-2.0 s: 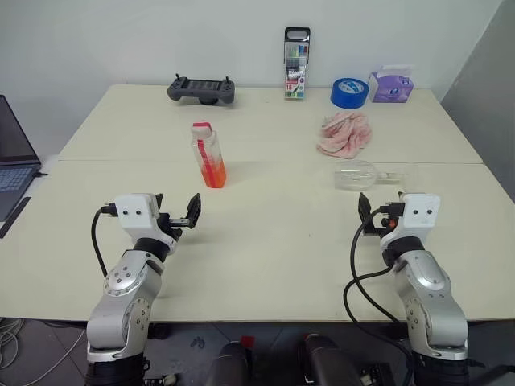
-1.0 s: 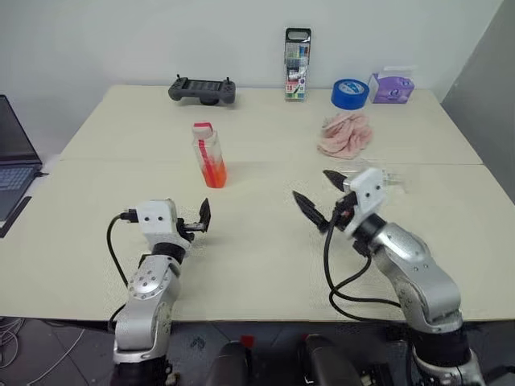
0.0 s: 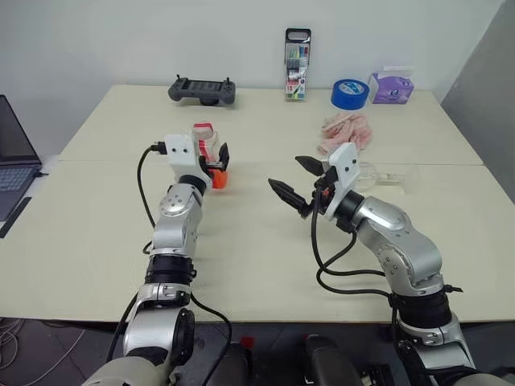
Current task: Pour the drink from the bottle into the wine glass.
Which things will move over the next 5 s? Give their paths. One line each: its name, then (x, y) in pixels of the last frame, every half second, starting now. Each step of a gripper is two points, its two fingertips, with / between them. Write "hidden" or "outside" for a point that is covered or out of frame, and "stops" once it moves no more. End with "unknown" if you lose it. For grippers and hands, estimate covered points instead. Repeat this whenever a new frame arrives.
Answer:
clear bottle with orange drink: (209, 158) (239, 173) (268, 189) (283, 197) (294, 203) (305, 208) (295, 200) (287, 195) (284, 194) (286, 197) (289, 201)
white bottle cap with red stripe: (202, 129) (234, 142) (266, 155) (283, 163) (297, 170) (311, 176) (297, 168) (288, 162) (286, 163) (287, 168) (288, 173)
left gripper: (192, 144)/(225, 142) (227, 154)/(253, 159) (262, 163)/(282, 176) (278, 168)/(300, 186) (292, 173)/(314, 194) (306, 179)/(328, 201) (293, 174)/(314, 196) (283, 168)/(305, 187) (280, 168)/(302, 187) (283, 172)/(304, 192) (287, 176)/(307, 197)
right gripper: (268, 179)/(295, 157) (269, 172)/(297, 149) (270, 165)/(299, 141) (277, 172)/(300, 150) (288, 178)/(304, 157) (300, 184)/(307, 163) (280, 189)/(291, 153) (279, 170)/(313, 154) (274, 160)/(307, 154) (273, 173)/(298, 159) (274, 186)/(292, 163)

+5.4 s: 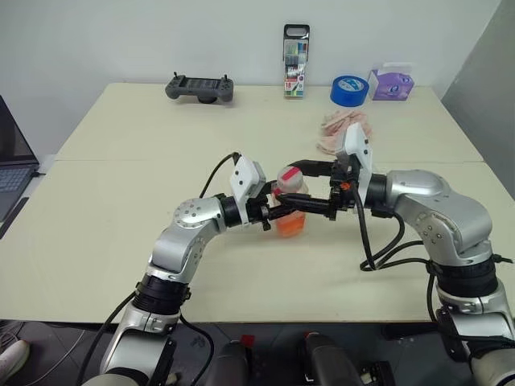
clear bottle with orange drink: (291, 204) (288, 199) (288, 198) (289, 197) (291, 198) (291, 198) (287, 195) (285, 193) (284, 191) (292, 196) (299, 199)
white bottle cap with red stripe: (290, 178) (287, 172) (287, 170) (289, 169) (292, 170) (291, 170) (288, 167) (285, 165) (284, 162) (294, 168) (302, 172)
left gripper: (290, 180)/(309, 202) (285, 176)/(306, 197) (285, 175)/(307, 195) (286, 173)/(307, 193) (288, 174)/(309, 194) (287, 175)/(308, 194) (284, 171)/(305, 191) (281, 169)/(303, 188) (279, 166)/(301, 186) (289, 172)/(310, 192) (297, 175)/(318, 196)
right gripper: (275, 197)/(287, 166) (269, 190)/(293, 159) (271, 180)/(304, 156) (266, 169)/(299, 152) (271, 170)/(305, 152) (279, 177)/(313, 156) (277, 175)/(313, 157) (272, 172)/(308, 158) (270, 169)/(299, 156) (282, 178)/(302, 160) (292, 189)/(305, 161)

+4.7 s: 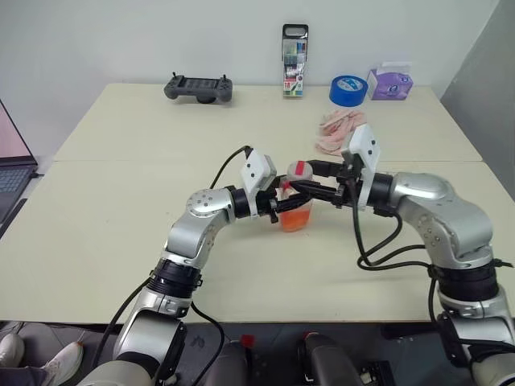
clear bottle with orange drink: (296, 199) (298, 199) (295, 197) (289, 194) (288, 193) stops
white bottle cap with red stripe: (299, 171) (301, 171) (298, 169) (292, 166) (289, 164) (288, 163) (286, 164) (285, 164) (286, 164) (288, 162) (291, 160)
left gripper: (294, 175)/(315, 195) (296, 174)/(317, 195) (292, 173)/(314, 193) (286, 171)/(306, 191) (284, 170)/(305, 189) stops
right gripper: (289, 183)/(304, 162) (290, 192)/(303, 160) (285, 193)/(298, 156) (273, 177)/(294, 147) (268, 166)/(297, 141) (269, 165)/(299, 143) (273, 174)/(301, 147) (267, 174)/(295, 147) (264, 164)/(296, 146) (266, 159)/(295, 145) (270, 157)/(292, 144)

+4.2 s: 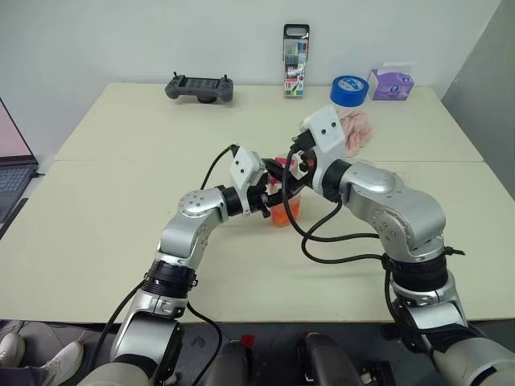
clear bottle with orange drink: (285, 193) (285, 192) (286, 192) (284, 193) (280, 193) (284, 191) (282, 187) (275, 183) (270, 180) (222, 165) (179, 159)
white bottle cap with red stripe: (286, 164) (289, 161) (292, 159) (294, 152) (367, 172) (395, 222) (409, 217) (420, 216) (407, 225) (403, 227) (403, 227)
left gripper: (281, 169)/(302, 188) (281, 168)/(303, 187) (282, 168)/(304, 185) (280, 169)/(303, 186) (276, 170)/(298, 186) (279, 168)/(301, 184) (277, 165)/(299, 180) (270, 160)/(292, 174) (264, 158)/(287, 171) (211, 146)/(236, 151) (163, 143)/(189, 142)
right gripper: (264, 159)/(297, 146) (268, 158)/(294, 144) (272, 157)/(291, 143) (275, 152)/(288, 138) (350, 163)/(369, 160) (383, 212)/(404, 212) (396, 207)/(430, 208) (409, 207)/(446, 207) (396, 215)/(433, 214) (316, 205)/(346, 192) (249, 204)/(274, 180)

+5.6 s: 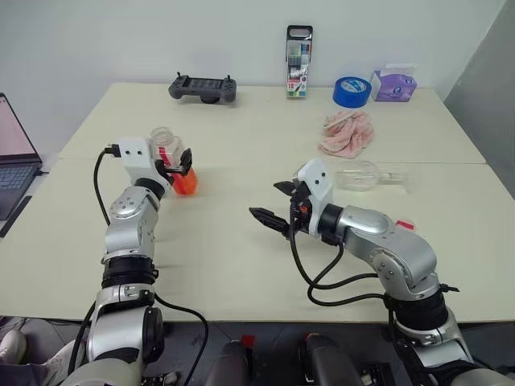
clear wine glass: (373, 176) (373, 176) (373, 176) (373, 176) (364, 172) (299, 139) (271, 163) (268, 174) stops
left gripper: (153, 149)/(190, 148) (154, 197)/(190, 199) (205, 198)/(236, 209) (256, 198)/(281, 220) (267, 200)/(289, 224) (222, 195)/(248, 212) (200, 194)/(227, 207) (195, 195)/(222, 207) (191, 195)/(218, 204) (180, 203)/(210, 209) (159, 182)/(193, 187)
right gripper: (249, 208)/(273, 184) (285, 195)/(310, 170) (325, 194)/(342, 169) (365, 193)/(375, 168) (376, 182)/(379, 167) (295, 156)/(303, 152) (266, 179)/(275, 177) (261, 189)/(272, 187) (249, 204)/(274, 189) (253, 215)/(277, 198) (298, 199)/(322, 170)

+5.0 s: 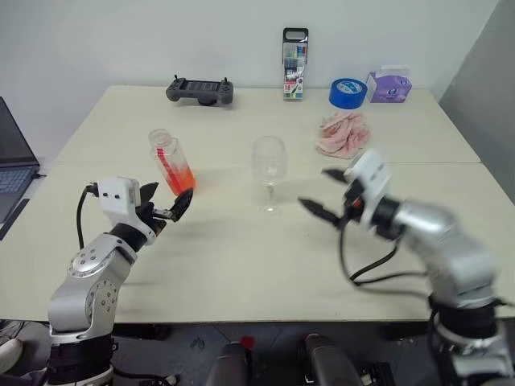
clear bottle with orange drink: (173, 162) (173, 162) (173, 162) (199, 140) (225, 118) (244, 112) (245, 117) (245, 105) (245, 103) (244, 101) (242, 100)
left gripper: (159, 182)/(193, 187) (146, 159)/(183, 161) (151, 151)/(188, 153) (188, 127)/(217, 135) (224, 103)/(247, 118) (258, 88)/(269, 114) (266, 107)/(255, 133) (268, 96)/(256, 121) stops
right gripper: (298, 199)/(322, 170) (286, 172)/(303, 130) (282, 174)/(299, 135) (292, 182)/(315, 150) (301, 191)/(330, 164) (299, 188)/(332, 163) (302, 187)/(334, 162) (307, 182)/(341, 158) (307, 183)/(340, 159) (305, 185)/(338, 160) (303, 185)/(336, 159)

